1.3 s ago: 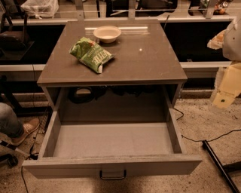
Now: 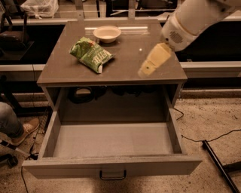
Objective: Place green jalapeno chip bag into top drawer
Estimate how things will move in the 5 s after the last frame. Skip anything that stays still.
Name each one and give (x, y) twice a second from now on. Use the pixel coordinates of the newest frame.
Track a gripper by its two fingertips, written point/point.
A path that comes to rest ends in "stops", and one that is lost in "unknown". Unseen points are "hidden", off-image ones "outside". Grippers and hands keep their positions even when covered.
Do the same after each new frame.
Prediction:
green jalapeno chip bag: (91, 55) (91, 55) (91, 55) (91, 55) (91, 55) (91, 55) (91, 55) (91, 54) (99, 53) (122, 56) (139, 63)
robot gripper with yellow fingers: (142, 76)/(140, 72) (129, 68)/(127, 64) (124, 65)/(122, 61) (107, 63)/(106, 58) (91, 60)/(90, 55) (82, 58)/(82, 53) (79, 56)/(80, 51) (82, 54)/(84, 51) (94, 52)/(95, 48) (117, 54)/(118, 50) (134, 61)/(135, 57)

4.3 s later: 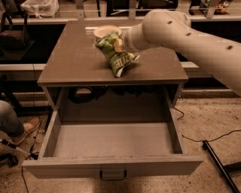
green jalapeno chip bag: (116, 54) (134, 61) (142, 65) (151, 70) (164, 81) (161, 97) (154, 107) (144, 112) (129, 114) (115, 115) (107, 115)
robot gripper with yellow fingers: (111, 51)/(112, 48) (129, 58)/(129, 55) (137, 62)/(138, 58) (146, 66)/(147, 62) (159, 78)/(159, 74) (156, 94)/(157, 90) (149, 103)/(150, 99) (138, 109)/(139, 105) (124, 112)/(124, 108) (110, 113)/(110, 109) (101, 112)/(102, 109)

